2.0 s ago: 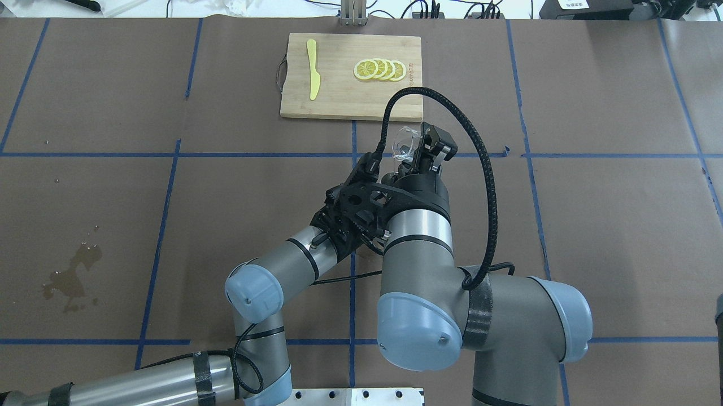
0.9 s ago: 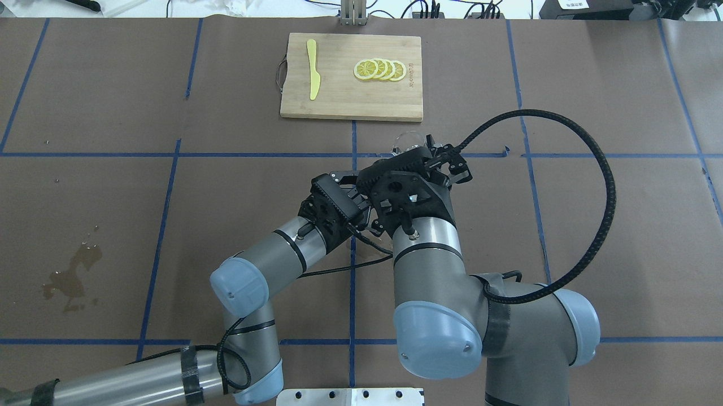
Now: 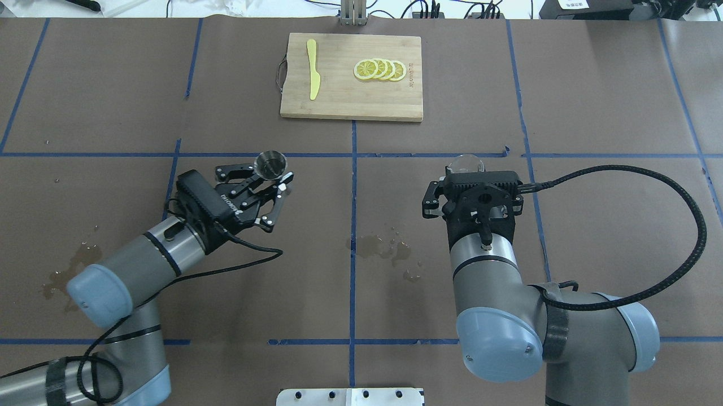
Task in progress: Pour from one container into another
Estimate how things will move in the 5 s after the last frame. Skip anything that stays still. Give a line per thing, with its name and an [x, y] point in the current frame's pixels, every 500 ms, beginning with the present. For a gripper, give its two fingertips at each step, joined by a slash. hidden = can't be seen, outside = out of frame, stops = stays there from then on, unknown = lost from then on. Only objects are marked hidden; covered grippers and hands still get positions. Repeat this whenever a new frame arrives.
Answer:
steel double-cone jigger: [276, 174] [176, 182] [84, 184] [38, 197] [40, 211] [41, 224] [43, 237] [54, 245] [66, 254] [73, 258] [76, 261]
small clear glass cup: [464, 171] [466, 175] [464, 180] [453, 212] [451, 218] [449, 224] [447, 229] stops
robot's left gripper: [282, 167]/[290, 175] [183, 174]/[192, 181] [96, 175]/[106, 180] [49, 192]/[59, 195] [42, 220]/[51, 221] [37, 225]/[47, 227] [52, 229]/[62, 230] [62, 237]/[72, 240] [75, 247]/[84, 249] [85, 251]/[94, 254] [86, 252]/[95, 255]
robot's right gripper: [449, 171]/[478, 169] [452, 174]/[481, 173] [451, 181]/[479, 179] [437, 213]/[464, 210] [433, 224]/[460, 220] [432, 226]/[459, 222] stops

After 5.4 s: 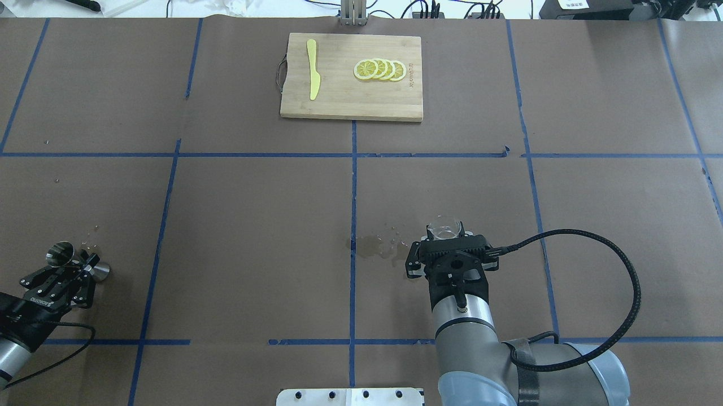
small clear glass cup: [445, 232] [443, 233] [442, 233] [441, 233] [439, 232] [437, 231] [434, 228] stops
robot's left gripper: [88, 254]/[97, 256] [90, 255]/[99, 258] [72, 255]/[109, 266] [69, 255]/[108, 267] [65, 256]/[105, 267] [53, 269]/[90, 283] [55, 288]/[90, 304] [22, 283]/[57, 300] outside/[28, 284] outside/[5, 257] outside/[8, 221]
robot's right gripper: [430, 229]/[457, 226] [428, 230]/[455, 227] [427, 231]/[454, 228] [426, 231]/[453, 227] [426, 230]/[452, 227] [422, 229]/[450, 226] [419, 227]/[446, 224] stops

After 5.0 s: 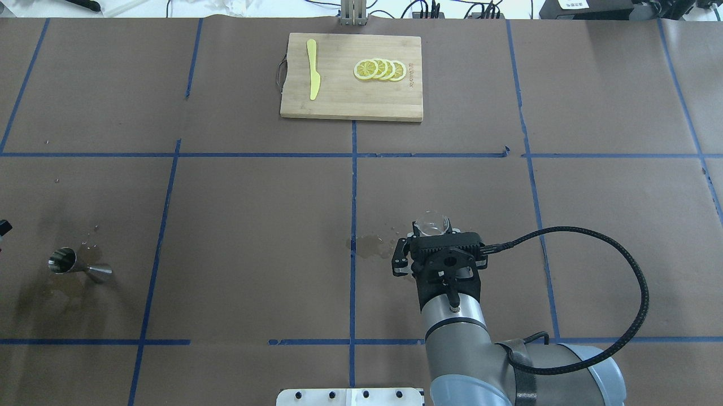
small clear glass cup: [430, 227] [436, 220] [449, 213] [489, 213] [515, 210] [531, 211] [535, 215] [533, 217] [532, 220] [530, 226] [528, 230]
robot's left gripper: outside/[7, 224] outside/[13, 166] outside outside outside outside stops
robot's right gripper: [415, 226]/[443, 223] [406, 221]/[433, 221] [435, 208]/[460, 210] [472, 204]/[496, 208] [504, 200]/[526, 204] [521, 203]/[543, 206] [522, 206]/[544, 209] [519, 209]/[541, 211] [517, 209]/[540, 211] [507, 213]/[548, 217] [503, 215]/[544, 219]

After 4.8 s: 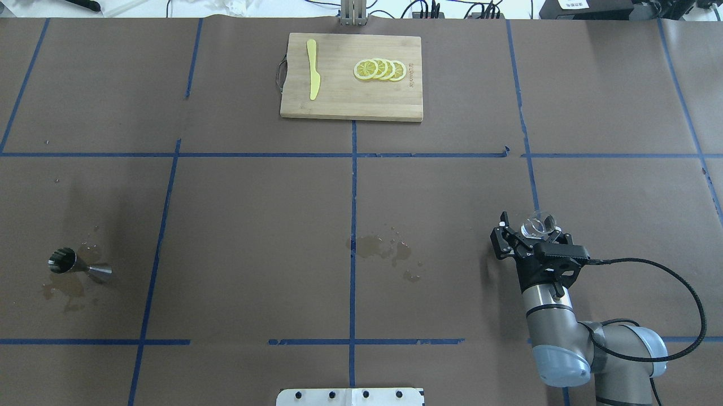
robot's right gripper: [504, 215]/[546, 219] [502, 216]/[543, 219] [499, 222]/[541, 225] [498, 245]/[540, 245] [528, 262]/[572, 259] [582, 259]/[626, 254] [615, 235]/[658, 228] [648, 196]/[689, 186] [691, 157]/outside [715, 153]/outside outside

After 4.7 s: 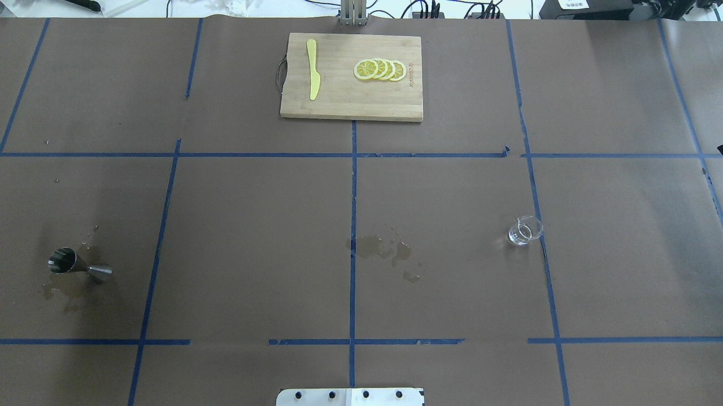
robot's right gripper: [721, 154]/outside outside outside outside outside outside outside outside outside outside outside

